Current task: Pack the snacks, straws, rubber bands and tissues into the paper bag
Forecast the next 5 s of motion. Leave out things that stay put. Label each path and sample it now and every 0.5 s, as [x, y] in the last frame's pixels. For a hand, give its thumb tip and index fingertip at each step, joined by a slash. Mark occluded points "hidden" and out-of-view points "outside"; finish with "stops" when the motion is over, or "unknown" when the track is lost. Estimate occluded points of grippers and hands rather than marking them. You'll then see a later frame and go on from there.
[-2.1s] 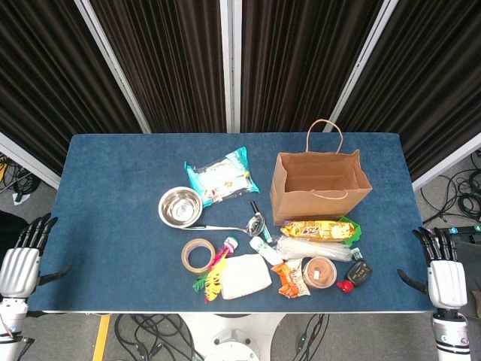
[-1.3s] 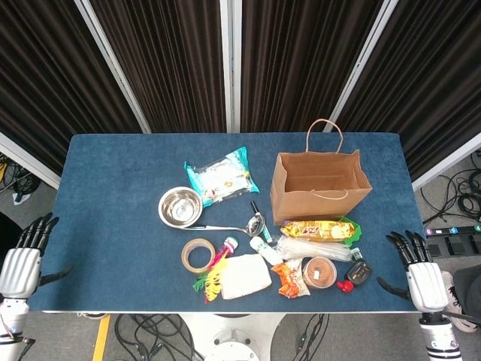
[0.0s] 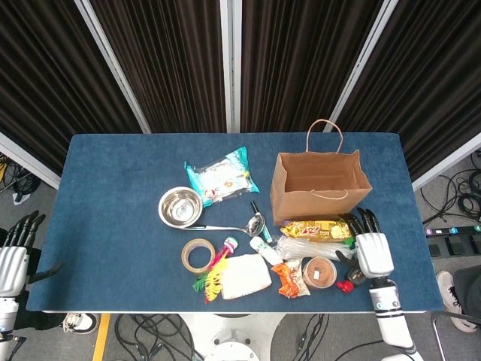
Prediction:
gold biscuit packet: [318, 230] [318, 230] [318, 230] [318, 231] [319, 231] [312, 238] [314, 221] [345, 153] [355, 149] [356, 165] [345, 170]
left robot hand: [62, 263]/[45, 215] [62, 262]/[45, 213] [61, 261]/[44, 212] [62, 260]/[44, 212] [62, 259]/[44, 211] [63, 259]/[45, 211] [62, 256]/[43, 208] [59, 256]/[41, 208] [59, 256]/[40, 208] [59, 255]/[38, 207] [57, 254]/[35, 206]
right robot hand: [336, 251]/[340, 215] [328, 245]/[330, 213] [325, 243]/[325, 215] [325, 242]/[324, 220] [328, 242]/[329, 220] [325, 250]/[325, 226] [335, 240]/[336, 208] [363, 173]/[368, 144] [374, 166]/[370, 140] [365, 175]/[357, 154] [355, 179]/[343, 153]

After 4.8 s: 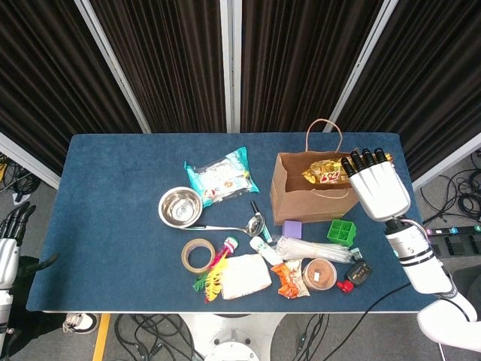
clear pack of straws: [313, 250] [313, 250] [313, 250] [313, 250] [313, 250] [313, 250] [313, 250] [312, 251] [310, 250] [286, 248] [289, 227]
left robot hand: [58, 254]/[36, 206] [57, 254]/[34, 206] [58, 254]/[36, 205] [59, 255]/[37, 206] [56, 256]/[32, 208] [53, 256]/[28, 208] [50, 256]/[24, 208] [48, 256]/[22, 208] [49, 255]/[23, 207] [51, 253]/[25, 205] [52, 251]/[26, 203]
right robot hand: [353, 179]/[343, 159] [357, 180]/[342, 144] [359, 189]/[352, 145] [361, 243]/[355, 202] [344, 270]/[336, 230] [323, 264]/[317, 226] [306, 261]/[299, 224] [297, 259]/[293, 230] [296, 258]/[294, 233] [279, 262]/[269, 234] [298, 251]/[280, 217]

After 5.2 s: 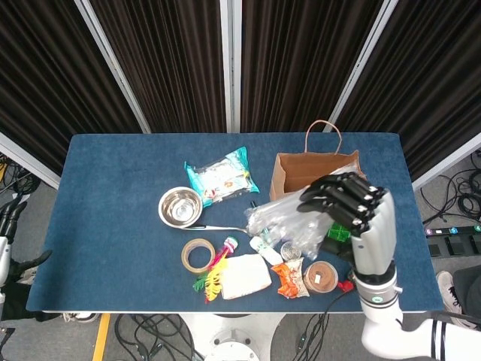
clear pack of straws: [302, 213] [355, 164] [350, 148] [333, 153] [328, 170] [329, 182] stops
left robot hand: [52, 250]/[27, 202] [55, 250]/[33, 202] [56, 250]/[36, 201] [55, 251]/[35, 201] [55, 251]/[35, 201] [56, 251]/[35, 202] [58, 252]/[38, 203] [60, 254]/[41, 204] [58, 254]/[38, 206] stops
right robot hand: [319, 242]/[298, 206] [347, 172]/[354, 150] [338, 149]/[356, 126] [322, 155]/[334, 128] [313, 167]/[322, 125] [305, 202]/[305, 143] [309, 240]/[300, 183] [323, 269]/[309, 225] [330, 285]/[310, 239] [328, 296]/[306, 250] [325, 297]/[305, 255]

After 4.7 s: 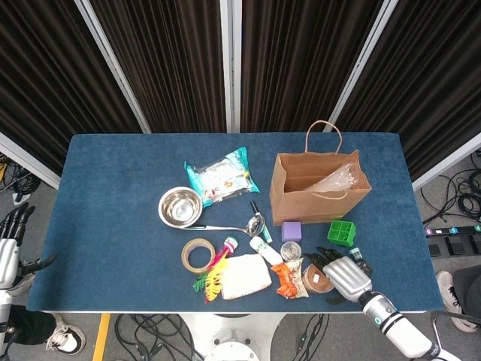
round tub of rubber bands: [319, 277] [318, 275] [305, 262] [293, 214] [312, 165] [326, 162] [319, 169] [314, 174] [303, 182] [289, 187] [289, 187]
right robot hand: [326, 300]/[304, 254] [324, 295]/[306, 256] [311, 283]/[295, 246] [296, 242]/[285, 202] [309, 194]/[310, 153] [320, 186]/[323, 145] [314, 190]/[314, 148] [313, 191]/[313, 145] [313, 188]/[314, 138] [311, 180]/[314, 133] [276, 232]/[265, 196]

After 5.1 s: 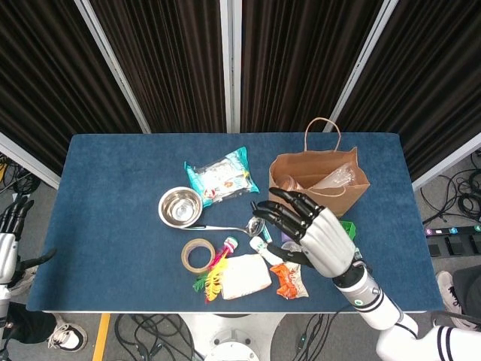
orange snack packet: [289, 279] [289, 279] [289, 279] [289, 279] [289, 279] [289, 280] [290, 282] [292, 283] [288, 263] [313, 189] [347, 157]
left robot hand: [56, 250]/[34, 201] [56, 252]/[34, 204] [54, 254]/[29, 207] [51, 254]/[26, 207] [50, 253]/[25, 205] [47, 252]/[20, 205] [48, 253]/[20, 205] [49, 253]/[21, 206] [50, 252]/[23, 205] [55, 253]/[32, 205] [62, 256]/[44, 208]
right robot hand: [268, 246]/[253, 211] [298, 275]/[281, 238] [299, 293]/[279, 255] [300, 297]/[277, 261] [298, 298]/[274, 265] [295, 296]/[271, 267] [294, 294]/[277, 269] [296, 290]/[282, 268] [294, 274]/[280, 248] [323, 211]/[319, 180] [352, 176]/[356, 142]

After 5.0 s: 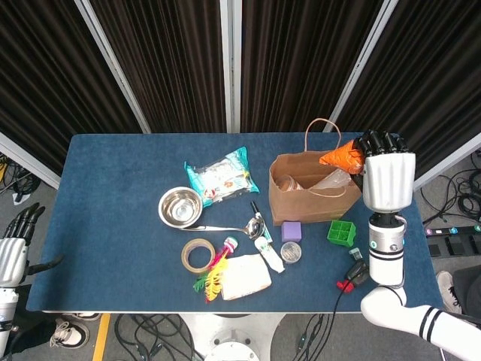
orange snack packet: [347, 157] [331, 164] [311, 181] [304, 188] stops
white tissue pack: [244, 276] [244, 276] [244, 276] [244, 276] [244, 276] [244, 276] [244, 276] [244, 276] [244, 275] [242, 269] [245, 257]
colourful feather shuttlecock: [216, 269] [216, 269] [216, 269] [216, 269] [216, 269] [216, 269] [216, 269] [216, 269] [216, 269] [216, 264] [215, 259]
right robot hand: [352, 176]/[356, 142] [332, 179]/[335, 146] [324, 174]/[329, 130] [307, 195]/[310, 153] [285, 260]/[266, 226] [277, 289]/[245, 260] [270, 293]/[236, 264] [267, 293]/[235, 265] [263, 288]/[241, 265] [260, 279]/[246, 262] [263, 272]/[250, 256]

